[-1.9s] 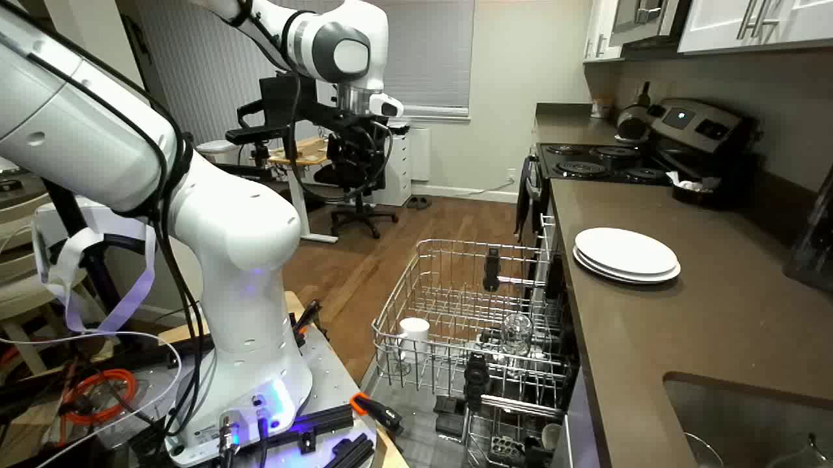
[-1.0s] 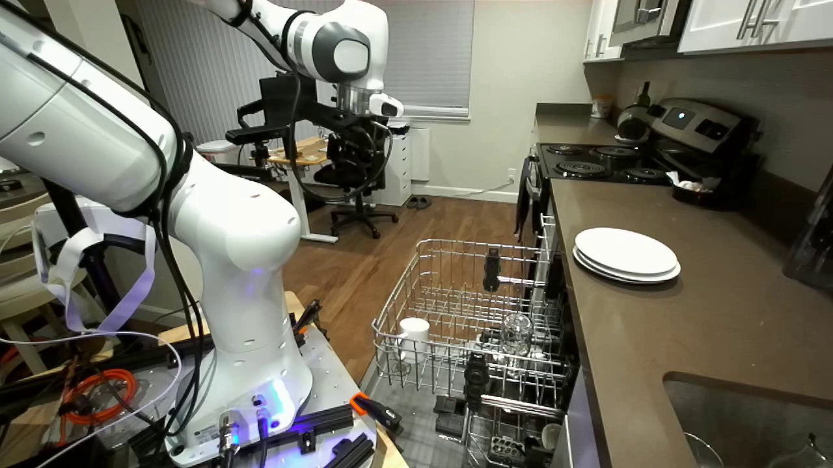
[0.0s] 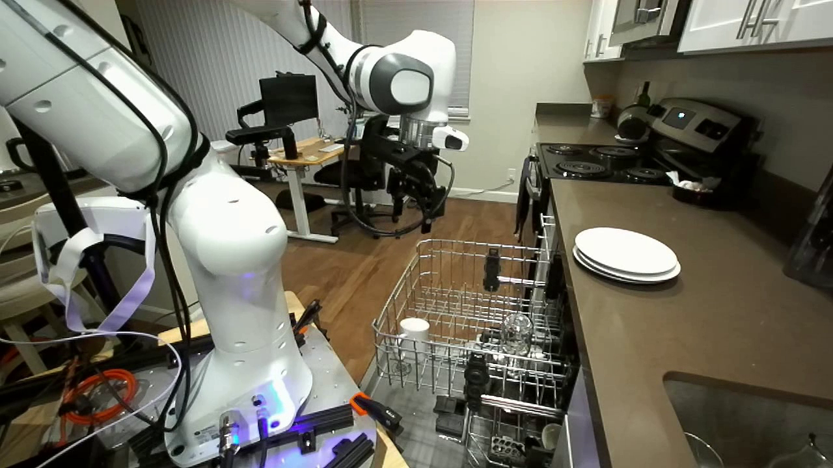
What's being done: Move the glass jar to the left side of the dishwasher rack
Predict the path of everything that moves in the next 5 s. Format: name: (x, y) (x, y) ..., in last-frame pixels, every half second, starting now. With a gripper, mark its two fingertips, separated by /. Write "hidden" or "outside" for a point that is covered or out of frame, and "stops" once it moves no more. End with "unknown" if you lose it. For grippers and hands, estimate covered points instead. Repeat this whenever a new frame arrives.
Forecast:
gripper: (423, 232)/(397, 216) (454, 258)/(429, 243) (491, 269)/(463, 256) (509, 273)/(482, 259) (503, 288)/(478, 271) (509, 313)/(486, 296) (528, 329)/(503, 313) (534, 328)/(510, 310) (530, 333)/(508, 313) (526, 340)/(505, 319) (525, 343)/(504, 323)

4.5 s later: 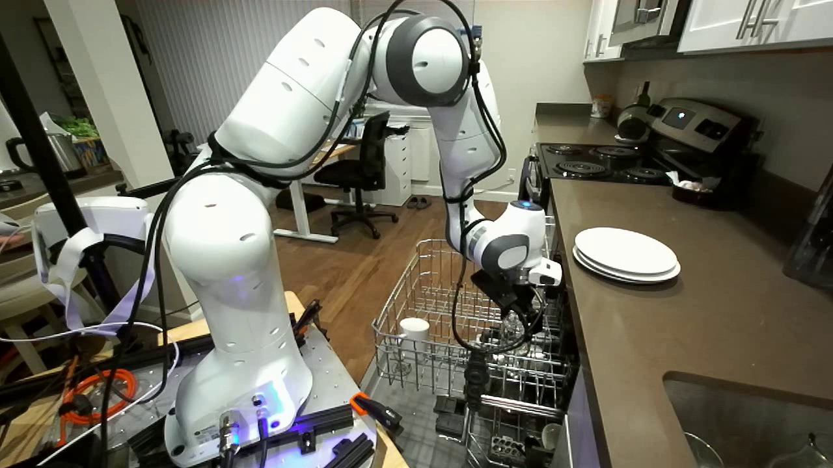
clear glass jar: (517, 334) (516, 335) (515, 335) (515, 335) (517, 326) (516, 313) (512, 285) (502, 265) (481, 253) (462, 256) (444, 263)
gripper: (526, 340)/(505, 320) (525, 344)/(504, 323) (525, 345)/(506, 327) (525, 342)/(505, 325) (530, 332)/(509, 317) (528, 316)/(506, 301) (522, 283)/(500, 271) (513, 259)/(491, 249) (492, 249)/(471, 240) (469, 252)/(450, 243) (451, 256)/(433, 246)

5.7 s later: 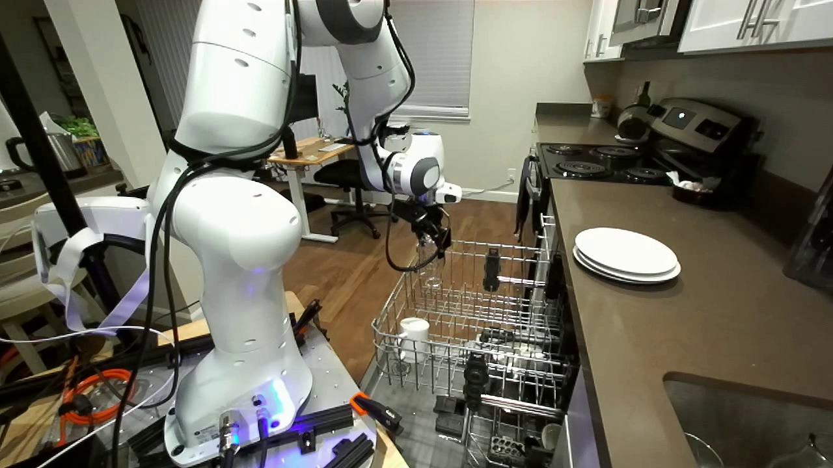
clear glass jar: (431, 266) (430, 269) (429, 272) (429, 274) (430, 271) (432, 268) (433, 269) (434, 271) (436, 277) (438, 283) (439, 288)
gripper: (440, 257)/(423, 248) (436, 266)/(421, 255) (436, 268)/(421, 256) (437, 267)/(422, 256) (438, 267)/(422, 256) (440, 262)/(424, 251) (443, 260)/(426, 250) (442, 264)/(426, 254) (443, 270)/(428, 260) (446, 277)/(430, 266) (446, 280)/(430, 269)

